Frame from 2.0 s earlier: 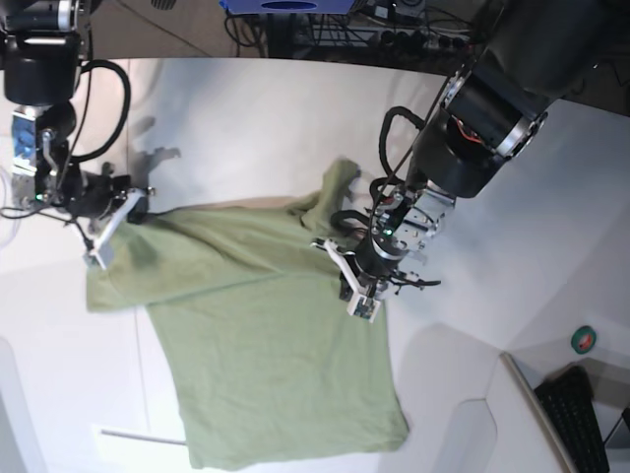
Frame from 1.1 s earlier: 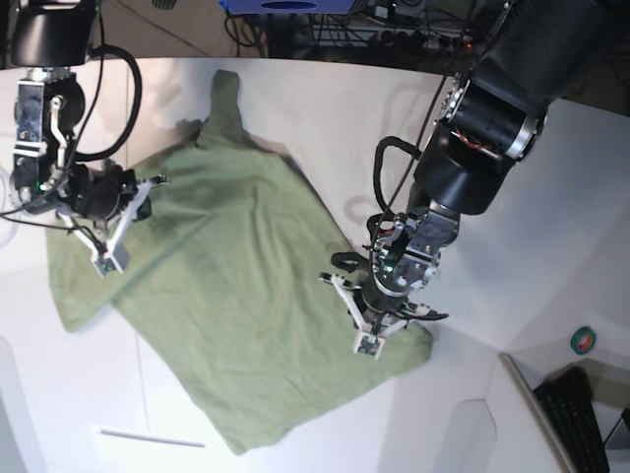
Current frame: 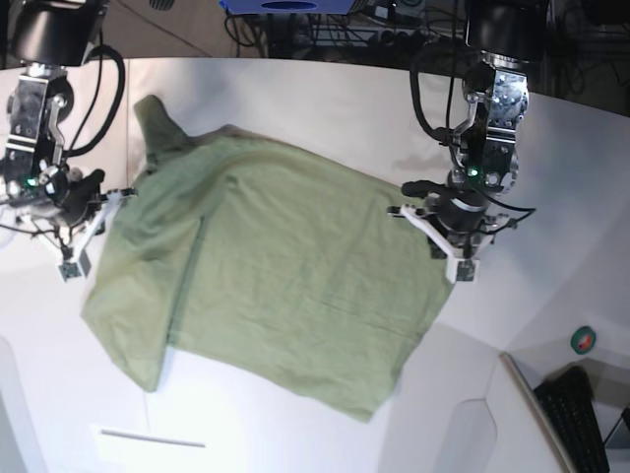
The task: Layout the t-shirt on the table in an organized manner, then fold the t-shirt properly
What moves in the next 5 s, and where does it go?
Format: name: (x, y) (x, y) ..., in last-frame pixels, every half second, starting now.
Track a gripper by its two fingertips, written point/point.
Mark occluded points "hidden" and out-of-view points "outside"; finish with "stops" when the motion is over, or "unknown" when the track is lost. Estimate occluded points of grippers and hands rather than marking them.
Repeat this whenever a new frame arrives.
robot's left gripper: (434, 257)/(434, 257) (453, 260)/(453, 260) (468, 240)/(468, 240) (486, 214)/(475, 218) (516, 220)/(499, 228) (514, 217)/(497, 225) (521, 206)/(488, 222) (495, 219)/(461, 236) (465, 220)/(457, 225) (450, 280)/(449, 280) (439, 325)/(439, 325)
robot's right gripper: (101, 235)/(101, 235) (104, 190)/(74, 182) (99, 175)/(70, 170) (120, 134)/(94, 122) (145, 108)/(124, 98) (149, 115)/(129, 104) (142, 105)/(141, 105) (142, 106)/(142, 105) (142, 105)/(141, 105) (102, 147)/(101, 147) (81, 156)/(80, 156)

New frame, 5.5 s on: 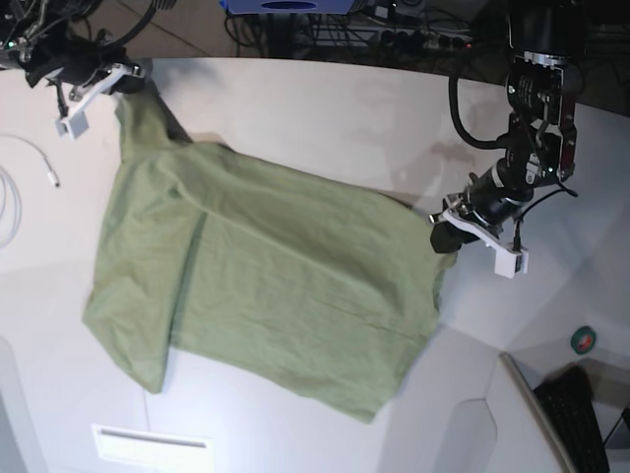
green t-shirt: (259, 270) (259, 270) (259, 271) (259, 271) (257, 275) (224, 319) (148, 418) (162, 432) (237, 323) (240, 314) (239, 316)
robot's left gripper: (437, 247)/(436, 248) (437, 250)/(436, 250) (437, 246)/(436, 247) (437, 246)/(436, 247) (437, 244)/(436, 244) (440, 398)/(439, 398) outside outside (398, 284)/(397, 284) (421, 243)/(420, 243) (432, 265)/(431, 265)
robot's right gripper: (136, 92)/(135, 92) (137, 104)/(117, 97) (138, 114)/(118, 106) (136, 114)/(122, 109) (130, 112)/(129, 112) (39, 271)/(37, 270) outside (10, 368)/(9, 368) (82, 222)/(80, 222) (121, 185)/(119, 185) (70, 240)/(69, 240)

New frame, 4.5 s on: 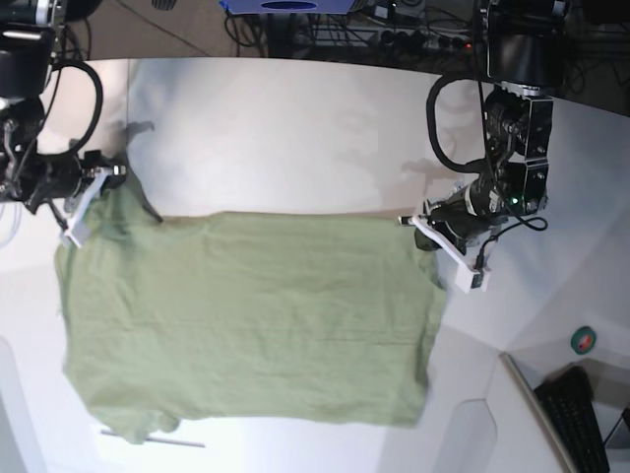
green t-shirt: (240, 314) (239, 316) (238, 316) (239, 316) (239, 315) (246, 311) (246, 311) (263, 279) (266, 273) stops
robot's left gripper: (421, 243)/(420, 243) (432, 265)/(431, 265) (433, 266)/(432, 266) (430, 278)/(429, 278) (430, 255)/(429, 255) (531, 249)/(488, 260) (425, 249)/(425, 249) (479, 198)/(479, 198) (495, 209)/(495, 209) (528, 193)/(528, 193) (544, 174)/(526, 187)
robot's right gripper: (121, 185)/(119, 185) (70, 240)/(69, 240) (63, 225)/(62, 225) (28, 252)/(27, 252) (107, 238)/(106, 238) (94, 236)/(94, 236) (84, 222)/(84, 222) (99, 182)/(98, 182) (77, 174)/(76, 174) (63, 145)/(46, 138) (80, 126)/(59, 113)

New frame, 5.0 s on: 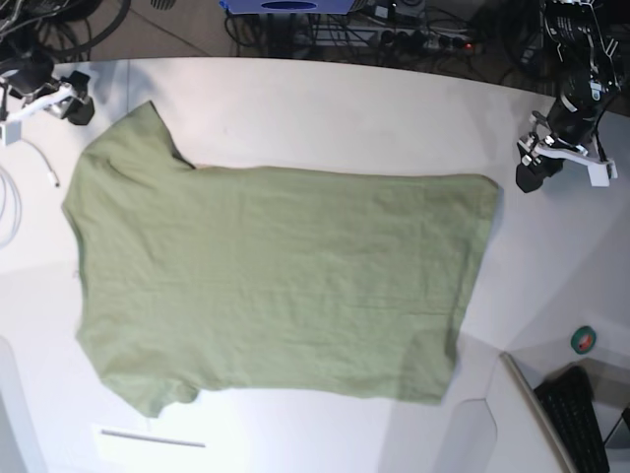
green t-shirt: (266, 273) (266, 273) (266, 273) (266, 273) (266, 273) (266, 273) (266, 273) (269, 271) (269, 271) (268, 267) (265, 257)
robot's left gripper: (544, 174)/(526, 187) (526, 152)/(501, 167) (497, 158)/(470, 170) (501, 165)/(475, 182) (499, 169)/(475, 187) (488, 182)/(466, 201) (462, 180)/(458, 183) (466, 190)/(465, 191) (464, 190)/(464, 190) (464, 189)/(463, 190) (473, 187)/(472, 187)
robot's right gripper: (80, 126)/(59, 113) (91, 116)/(69, 105) (91, 117)/(66, 108) (93, 118)/(68, 109) (93, 120)/(68, 111) (93, 126)/(68, 117) (104, 128)/(84, 115) (118, 135)/(100, 121) (134, 132)/(114, 120) (126, 124)/(125, 123) (122, 112)/(122, 112)

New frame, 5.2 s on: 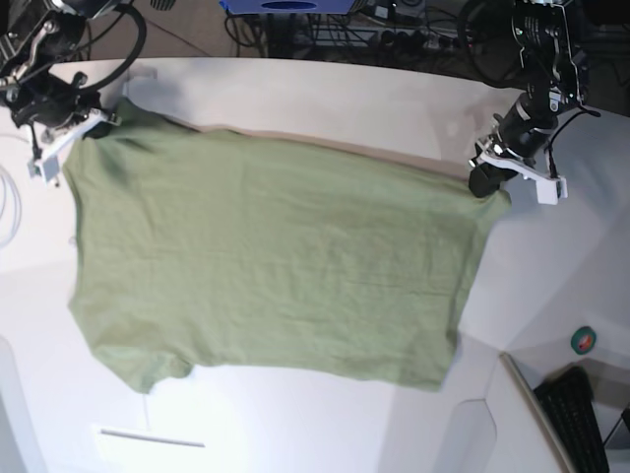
green t-shirt: (264, 252) (260, 267) (261, 281) (261, 288) (261, 293) stops
robot's left gripper: (478, 194)/(477, 194) (471, 247)/(470, 248) (464, 278)/(463, 279) (470, 303)/(469, 303) (469, 317)/(468, 317) (450, 320)/(449, 321) (447, 313)/(447, 314) (450, 316)/(449, 317) (458, 311)/(457, 312) (458, 312)/(457, 312) (513, 296)/(490, 327)
robot's right gripper: (102, 136)/(101, 135) (111, 202)/(110, 202) (110, 241)/(110, 240) (104, 264)/(103, 263) (100, 275)/(99, 275) (97, 281)/(96, 281) (106, 273)/(106, 272) (107, 274)/(106, 274) (107, 274)/(106, 274) (107, 274)/(107, 274) (100, 280)/(84, 272)

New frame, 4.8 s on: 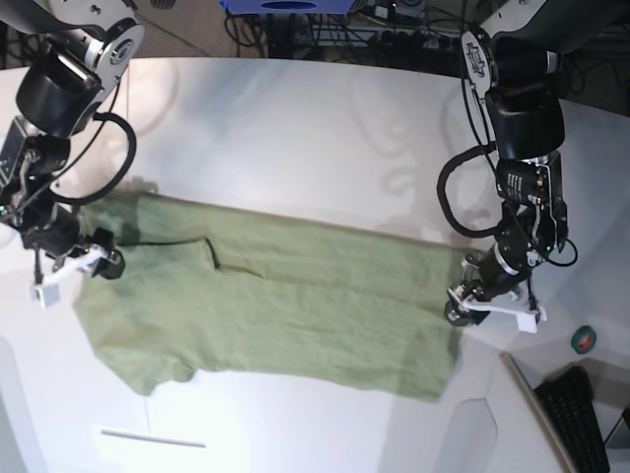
green t-shirt: (262, 295) (262, 295) (263, 295) (264, 294) (265, 290) (267, 282) (271, 276) (280, 236) (276, 233) (281, 213) (302, 197)
robot's left gripper: (471, 305)/(454, 321) (463, 277)/(462, 278) (440, 295)/(440, 295) (452, 272)/(452, 272) (456, 246)/(456, 246) (456, 265)/(456, 265) (471, 236)/(471, 236) (488, 208)/(488, 208) (480, 222)/(480, 222) (492, 193)/(492, 194) (509, 160)/(509, 160)
robot's right gripper: (114, 278)/(99, 270) (104, 260)/(99, 258) (110, 244)/(109, 244) (112, 223)/(112, 223) (108, 197)/(108, 197) (108, 225)/(107, 224) (108, 183)/(108, 183) (110, 138)/(109, 138) (104, 163)/(104, 163) (108, 124)/(107, 123) (113, 102)/(113, 102)

